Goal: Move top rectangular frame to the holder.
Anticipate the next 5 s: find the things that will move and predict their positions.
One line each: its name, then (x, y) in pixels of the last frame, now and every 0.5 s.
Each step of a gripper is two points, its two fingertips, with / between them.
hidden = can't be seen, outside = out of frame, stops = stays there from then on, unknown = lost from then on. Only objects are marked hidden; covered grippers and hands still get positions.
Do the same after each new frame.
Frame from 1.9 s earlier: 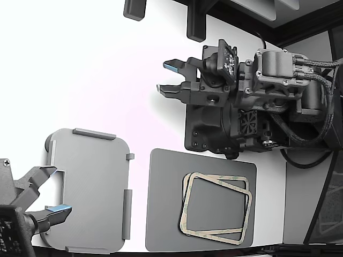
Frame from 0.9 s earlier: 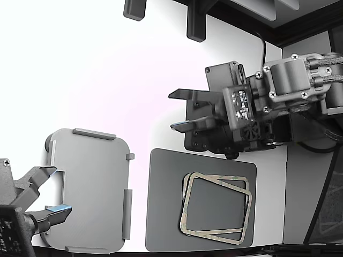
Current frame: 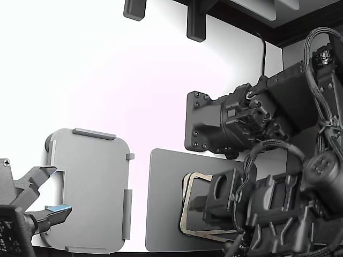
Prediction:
tan rectangular frame: (216, 209) (216, 209) (216, 209) (216, 209) (216, 209) (217, 210) (219, 212) (221, 214) (191, 220) (161, 225) (119, 208)
right gripper: (189, 207)/(204, 218) (186, 210)/(198, 218) (181, 213)/(193, 219) (180, 212)/(191, 217) (178, 210)/(188, 214) (179, 210)/(187, 213) (182, 211)/(188, 214) (185, 212)/(189, 214) (170, 197)/(173, 200) (154, 182)/(156, 186) (119, 155)/(119, 158)

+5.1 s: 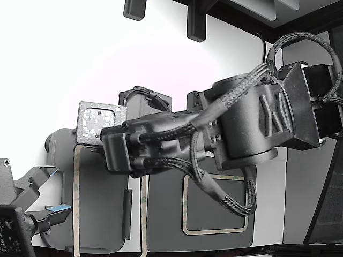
tan rectangular frame: (110, 204) (93, 197) (93, 196) (92, 195) (92, 194) (92, 194) stops
right gripper: (110, 148)/(111, 152) (95, 139)/(96, 143) (95, 139)/(95, 143) (95, 140)/(95, 143) (94, 140)/(95, 143) (94, 139)/(95, 143) (94, 139)/(95, 142) (94, 138)/(94, 142) (94, 137)/(95, 144) (106, 115)/(105, 128) (125, 81)/(120, 99)

